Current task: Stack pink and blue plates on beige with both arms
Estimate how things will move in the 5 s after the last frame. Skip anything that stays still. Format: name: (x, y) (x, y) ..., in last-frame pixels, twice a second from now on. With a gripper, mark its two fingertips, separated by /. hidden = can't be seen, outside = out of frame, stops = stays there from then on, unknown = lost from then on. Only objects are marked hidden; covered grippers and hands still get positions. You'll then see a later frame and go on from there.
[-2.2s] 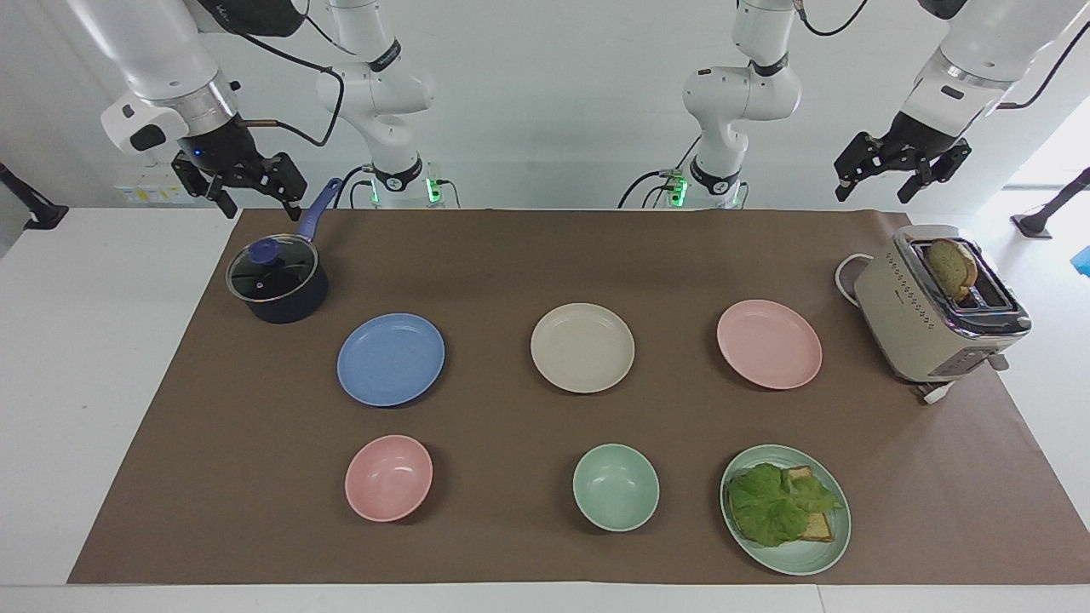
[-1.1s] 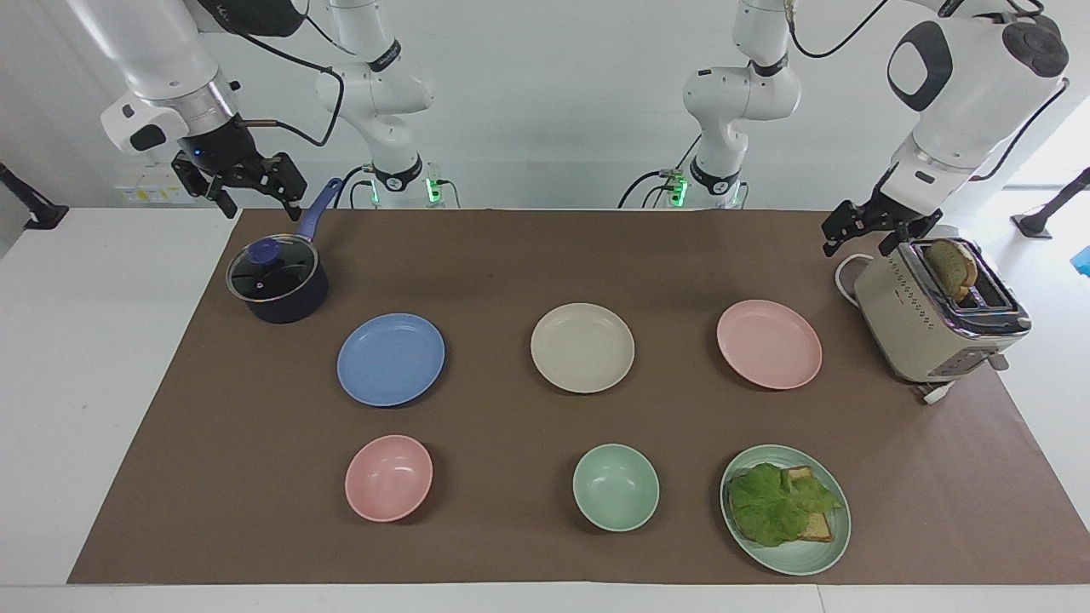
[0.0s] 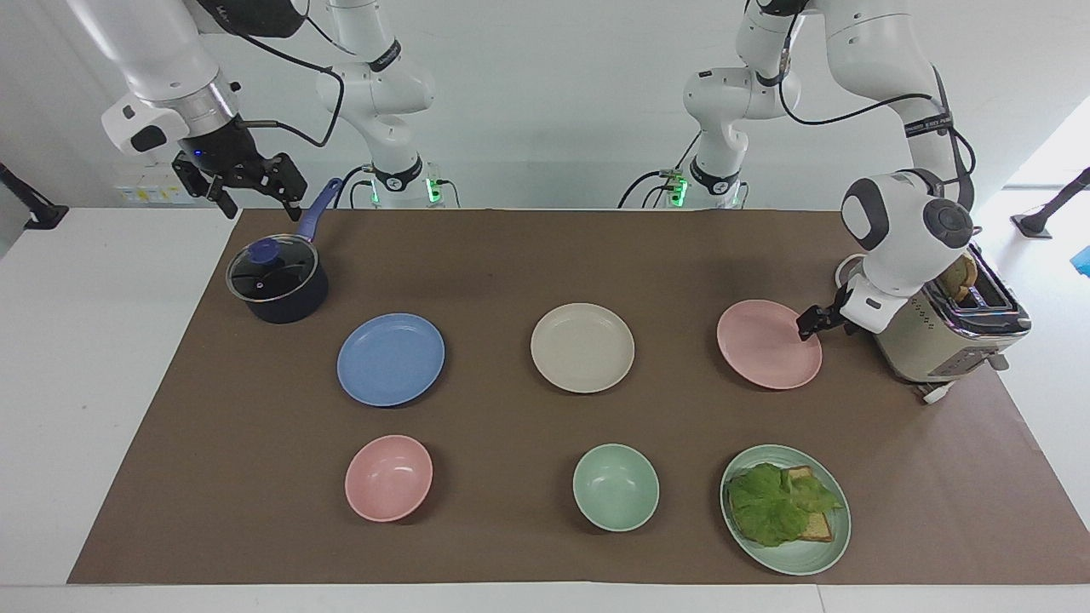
pink plate: (768, 344) (768, 344) (763, 341) (741, 331) (689, 324) (619, 333) (585, 343) stops
robot's left gripper: (803, 337)/(845, 330) (800, 339)/(824, 334) (807, 330)/(810, 329) (794, 315)/(796, 315) (731, 311)/(733, 310) (663, 312)/(664, 311) (628, 325)/(630, 324) (626, 327)/(627, 327) (626, 327)/(628, 326) (618, 329)/(640, 322) (626, 332)/(665, 323)
robot's right gripper: (235, 214)/(295, 216) (235, 214)/(294, 216) (235, 214)/(294, 216) (234, 212)/(294, 215) (235, 212)/(294, 215) (234, 212)/(293, 215) (235, 212)/(294, 215) (235, 212)/(294, 215) (236, 213)/(294, 216) (246, 239)/(303, 241) (273, 291)/(326, 294)

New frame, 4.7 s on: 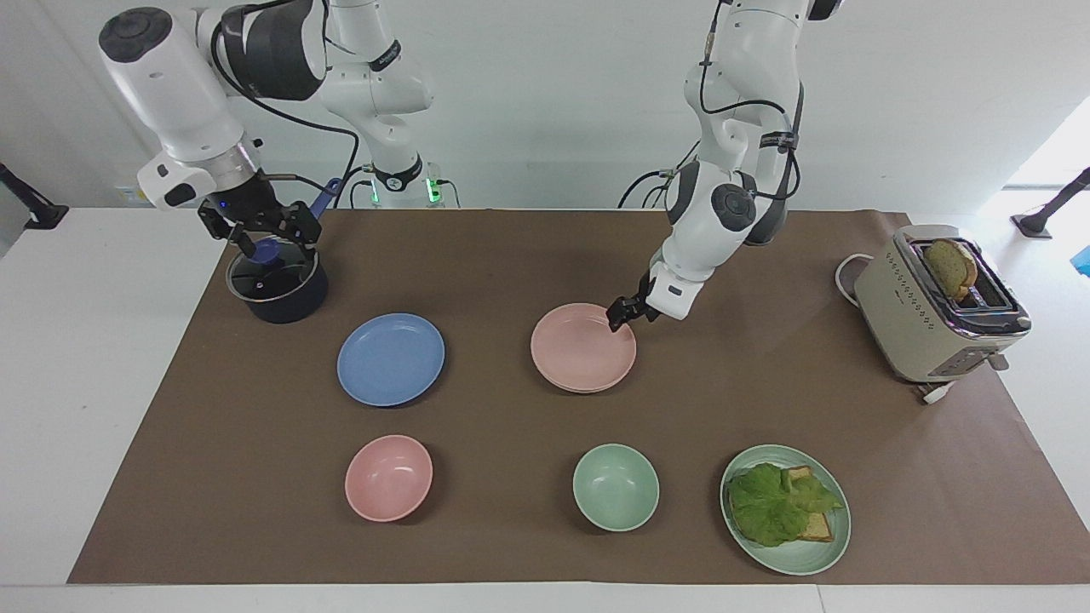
blue plate: (390, 359) (390, 359) (390, 359) (390, 359) (389, 363) (383, 354) (393, 332) (439, 321) (512, 330) (557, 335) (573, 336)
robot's left gripper: (615, 329)/(646, 320) (646, 336)/(686, 326) (749, 331)/(792, 321) (799, 320)/(847, 313) (824, 291)/(877, 284) (834, 269)/(889, 263) (840, 256)/(896, 250) stops
robot's right gripper: (253, 252)/(308, 255) (281, 311)/(331, 314) (311, 346)/(355, 350) (318, 356)/(356, 359) (338, 361)/(347, 362) (335, 350)/(337, 350) (323, 318)/(326, 318) (385, 319)/(388, 319) (456, 330)/(459, 330) (503, 335)/(505, 335) (524, 340)/(526, 339)

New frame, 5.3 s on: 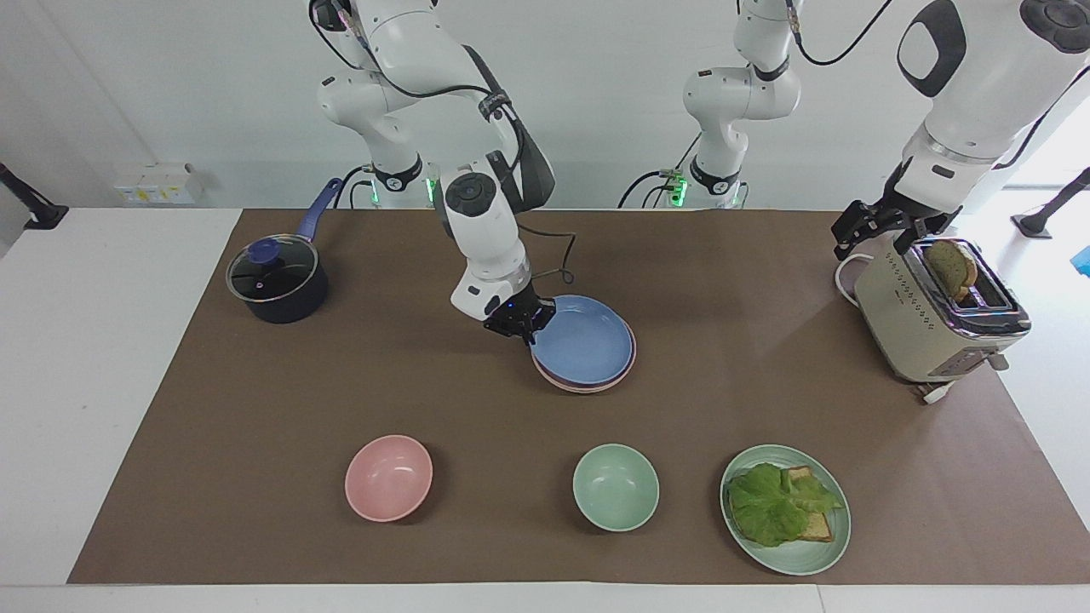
robot's right gripper: (528, 342)/(530, 342) (528, 349)/(530, 349) (514, 350)/(547, 344) (464, 345)/(513, 338) (401, 312)/(454, 309) (326, 279)/(380, 280) (281, 258)/(336, 259) (242, 218)/(301, 219) stops

